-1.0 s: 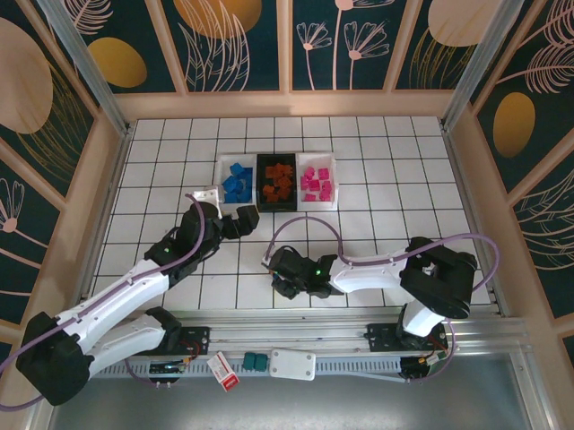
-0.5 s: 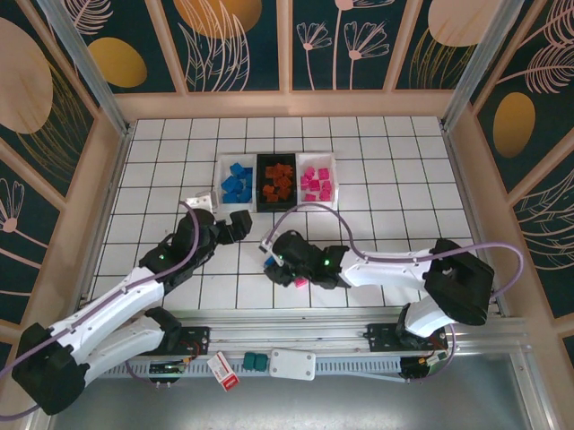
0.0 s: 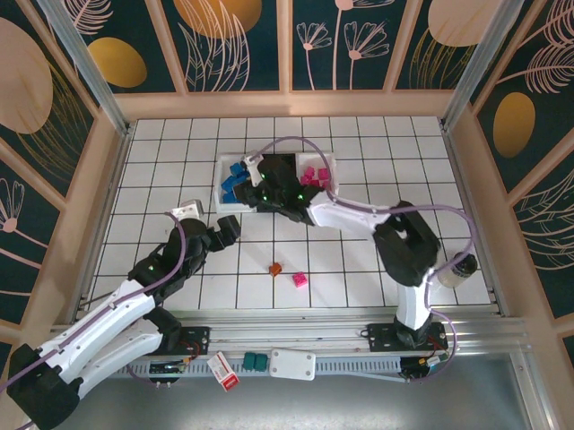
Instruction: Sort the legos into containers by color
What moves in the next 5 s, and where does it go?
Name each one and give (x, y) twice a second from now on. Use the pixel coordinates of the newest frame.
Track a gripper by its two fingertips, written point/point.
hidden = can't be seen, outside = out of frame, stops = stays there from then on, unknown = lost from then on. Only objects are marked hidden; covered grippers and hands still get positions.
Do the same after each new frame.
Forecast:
orange lego brick: (274, 269) (274, 269) (274, 269) hidden hidden (277, 224) hidden hidden hidden (266, 178) (266, 178)
robot's left gripper: (202, 227)/(231, 219) (205, 235)/(234, 227) (240, 255)/(264, 256) (264, 266)/(283, 272) (274, 268)/(278, 269) (267, 205)/(272, 205) (266, 176)/(278, 176) (250, 163)/(281, 161) (220, 212)/(249, 207) (207, 229)/(236, 221) (203, 234)/(232, 225)
robot's right gripper: (237, 188)/(245, 184) (231, 171)/(247, 167) (261, 187)/(279, 182) (288, 215)/(306, 212) (294, 216)/(313, 213) (304, 219)/(322, 217) (309, 226)/(327, 225) (294, 262)/(313, 256) (292, 278)/(308, 270) (295, 259)/(303, 255) (306, 179)/(314, 178)

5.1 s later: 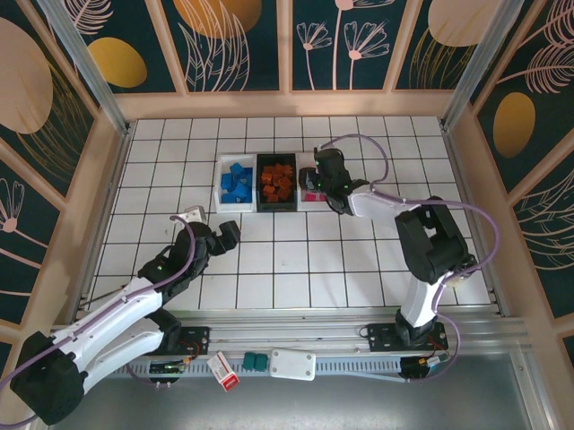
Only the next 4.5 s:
robot's left gripper: (203, 234)/(231, 225) (188, 224)/(218, 213) (168, 187)/(203, 176) (152, 194)/(184, 187) (149, 197)/(181, 191) stops
robot's right gripper: (304, 175)/(318, 175) (312, 173)/(336, 174) (338, 193)/(368, 197) (352, 188)/(382, 195) (372, 182)/(402, 192) (408, 189)/(439, 202) (392, 199)/(421, 206) (395, 192)/(425, 200) stops

